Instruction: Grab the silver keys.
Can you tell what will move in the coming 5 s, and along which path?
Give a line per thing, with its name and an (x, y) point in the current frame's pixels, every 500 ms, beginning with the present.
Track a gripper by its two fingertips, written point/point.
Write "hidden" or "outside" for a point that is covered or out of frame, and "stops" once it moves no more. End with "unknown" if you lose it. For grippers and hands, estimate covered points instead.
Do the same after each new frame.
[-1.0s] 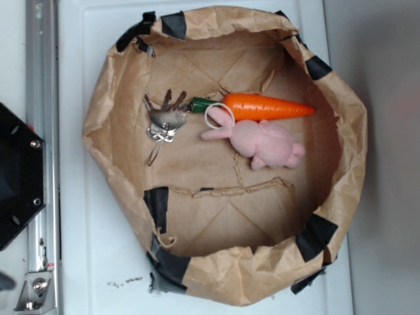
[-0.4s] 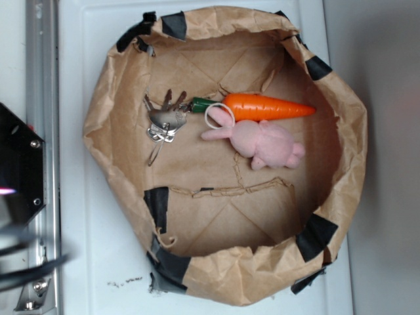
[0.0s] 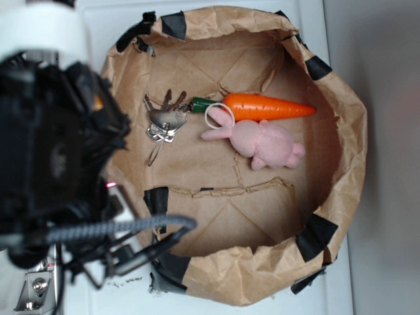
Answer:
robot's right gripper: (73, 137)/(114, 224) (166, 132)/(216, 193) (221, 131)/(279, 174) (205, 131)/(259, 170) (182, 135)/(236, 177) (185, 132)/(241, 174) (180, 121)/(237, 165) (155, 128)/(209, 166) (149, 132)/(203, 170) (150, 132)/(204, 170) (176, 155)/(230, 189)

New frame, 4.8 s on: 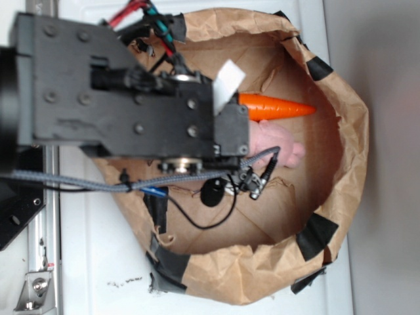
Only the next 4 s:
robot's right gripper: (168, 148)/(222, 183) (171, 145)/(224, 179) (160, 124)/(210, 160) (146, 130)/(189, 169) (145, 135)/(181, 168) (153, 146)/(167, 158) (154, 148)/(166, 159) (164, 163)/(178, 176) (182, 198)/(198, 212)

